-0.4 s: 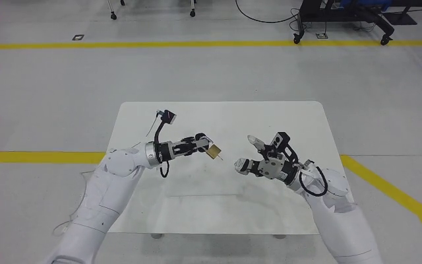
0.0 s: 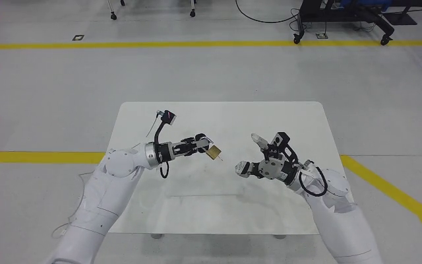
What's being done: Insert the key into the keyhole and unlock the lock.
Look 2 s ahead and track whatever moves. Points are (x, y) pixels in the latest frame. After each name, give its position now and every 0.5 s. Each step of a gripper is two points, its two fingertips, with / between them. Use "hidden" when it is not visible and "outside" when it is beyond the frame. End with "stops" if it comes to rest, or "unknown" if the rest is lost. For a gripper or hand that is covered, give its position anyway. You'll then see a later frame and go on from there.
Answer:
brass padlock with key: (212, 150) (204, 167) (201, 168) (197, 167) (195, 167)
robot's left gripper: (210, 141)/(210, 141) (204, 159)/(204, 159) (194, 161)/(207, 166) (147, 144)/(171, 146) (109, 135)/(140, 127)
robot's right gripper: (254, 134)/(236, 168) (265, 139)/(251, 161) (273, 138)/(260, 157) (273, 138)/(260, 157) (275, 133)/(292, 138)

